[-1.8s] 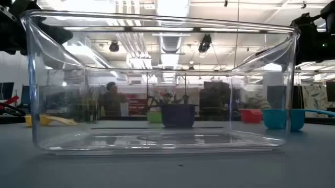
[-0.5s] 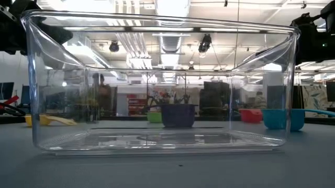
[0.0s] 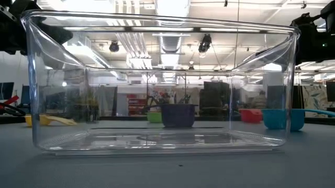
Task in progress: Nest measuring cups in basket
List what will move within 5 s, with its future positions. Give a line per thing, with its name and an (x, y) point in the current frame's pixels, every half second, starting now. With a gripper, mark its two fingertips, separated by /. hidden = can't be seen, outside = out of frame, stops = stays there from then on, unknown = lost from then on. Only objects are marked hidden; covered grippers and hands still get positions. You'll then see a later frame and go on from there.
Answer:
robot's right gripper: (255, 67)/(255, 67) (255, 67)/(255, 67) (255, 67)/(255, 67) (255, 67)/(255, 67) (255, 67)/(255, 67) (255, 67)/(255, 67) (253, 56)/(253, 56) (253, 35)/(253, 35) (246, 41)/(246, 41) (262, 20)/(262, 20) (280, 13)/(280, 13)

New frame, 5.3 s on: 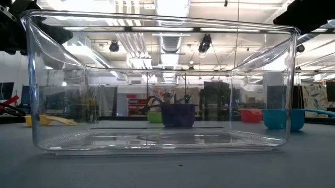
orange measuring cup: hidden hidden hidden hidden hidden hidden hidden (329, 50) (257, 11) (199, 36) (183, 75)
robot's right gripper: (278, 23)/(278, 23) outside/(285, 4) outside outside outside outside outside outside (231, 2)/(231, 2) (190, 39)/(190, 39) (181, 76)/(181, 76)

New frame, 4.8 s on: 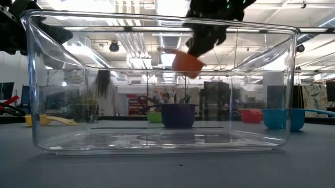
orange measuring cup: (186, 64) (180, 90) (177, 106) (177, 108) stops
robot's right gripper: (184, 64)/(184, 64) (176, 88)/(176, 88) (176, 92)/(174, 92) (191, 73)/(192, 74) (227, 86)/(230, 87) (241, 100)/(244, 101) (243, 101)/(246, 102) (251, 103)/(251, 103) (264, 102)/(262, 101) (266, 110)/(263, 108) (259, 109)/(256, 107)

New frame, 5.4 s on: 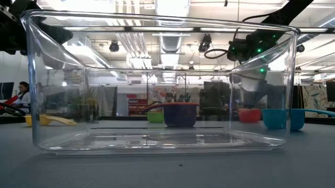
red measuring cup: (249, 115) (249, 115) (249, 115) (247, 115) (247, 115) (247, 115) (242, 110) (217, 88) (189, 73) (182, 95) (178, 107)
robot's right gripper: (249, 107)/(246, 104) (255, 107)/(251, 105) (252, 107)/(249, 104) (251, 107)/(249, 105) (256, 106)/(251, 102) (256, 110)/(252, 106) (251, 110)/(251, 110) (212, 75)/(212, 75) (190, 62)/(190, 62) (176, 81)/(177, 81) (167, 69)/(171, 73)

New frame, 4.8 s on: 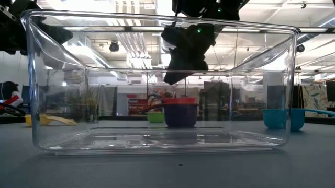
robot's left gripper: (72, 36)/(72, 36) (72, 36)/(72, 36) (72, 34)/(72, 34) (72, 10)/(72, 10) outside (147, 3)/(147, 3) (148, 4)/(148, 4) (157, 10)/(157, 10) (177, 26)/(177, 26) (176, 38)/(177, 34) (174, 43)/(177, 35)
robot's right gripper: (168, 81)/(171, 83) (184, 43)/(186, 48) (235, 17)/(233, 24) (259, 12)/(255, 21) (254, 9)/(253, 13) (293, 51)/(291, 55) (310, 82)/(313, 83) (307, 84)/(308, 85) (311, 89)/(312, 92) (311, 95)/(312, 98) (320, 110)/(320, 121)

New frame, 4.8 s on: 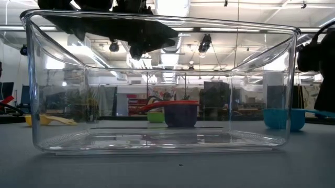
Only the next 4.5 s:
teal measuring cup: (287, 119) (284, 116) (236, 44) (215, 8) (189, 4) (175, 6) (206, 56) (250, 120) stops
robot's left gripper: (174, 43)/(177, 35) (174, 43)/(177, 35) (174, 43)/(177, 34) (183, 26)/(184, 13) (188, 7)/outside (189, 3)/outside (190, 9)/(190, 9) (193, 23)/(193, 23) (199, 35)/(199, 33) (174, 25)/(174, 20)
robot's right gripper: (323, 110)/(324, 116) (296, 104)/(296, 108) (253, 27)/(253, 27) outside outside outside outside (213, 12)/(213, 14) (263, 78)/(262, 78) (291, 107)/(288, 105)

